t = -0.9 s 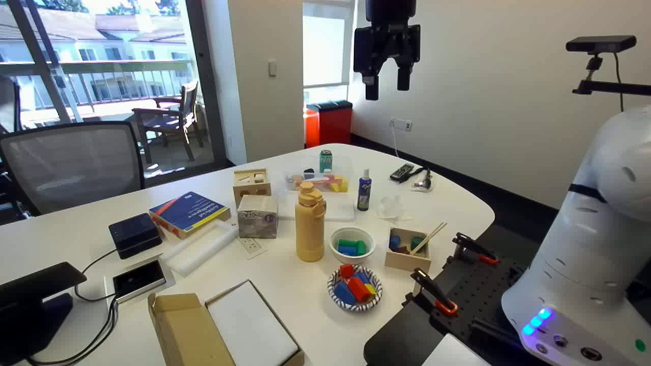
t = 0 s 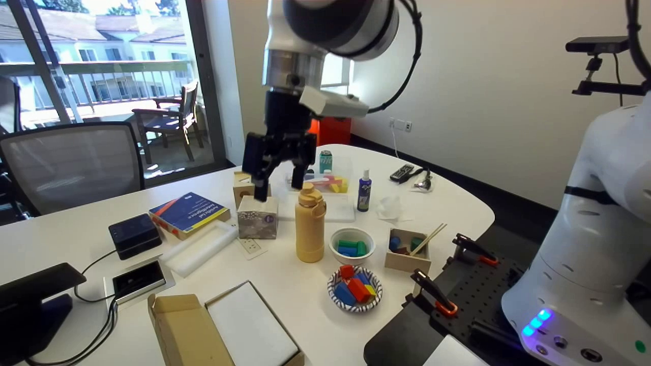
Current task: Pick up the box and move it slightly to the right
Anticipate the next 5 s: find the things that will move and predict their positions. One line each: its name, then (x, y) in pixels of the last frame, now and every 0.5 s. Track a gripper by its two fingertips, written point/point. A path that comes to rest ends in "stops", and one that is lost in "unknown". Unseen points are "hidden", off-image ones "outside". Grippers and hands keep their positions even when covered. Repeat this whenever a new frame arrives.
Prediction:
brown cardboard box with lid: (230, 333) (230, 333) (230, 333) (232, 333) (238, 331) (245, 329) (252, 330) (258, 333) (259, 334) (252, 334) (245, 334)
gripper: (296, 185)/(263, 195) (238, 286)/(200, 319) (200, 352)/outside (195, 361)/outside (196, 318)/(174, 364) (214, 286)/(193, 330) (242, 281)/(223, 319) (263, 281)/(244, 317) (279, 309)/(259, 344) (270, 329)/(243, 365) (258, 340)/outside

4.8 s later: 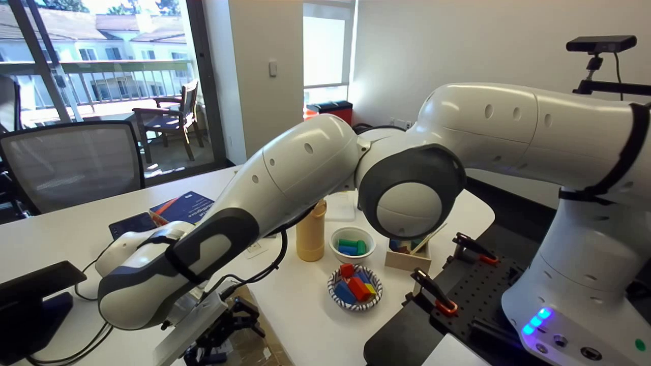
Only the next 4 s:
brown cardboard box with lid: (247, 334) (242, 334) (237, 333) (235, 332) (279, 327) (323, 321) (348, 316) stops
patterned bowl of colored blocks: (355, 288) (355, 288) (355, 288) (356, 288) (370, 285) (383, 282) (392, 281) stops
gripper: (262, 337)/outside (247, 344)/outside (242, 346)/outside (256, 349)/(218, 365) (309, 353)/(273, 365) (369, 329)/(337, 340) (361, 304)/(330, 315) (343, 302)/(311, 315) (326, 254)/(293, 268)

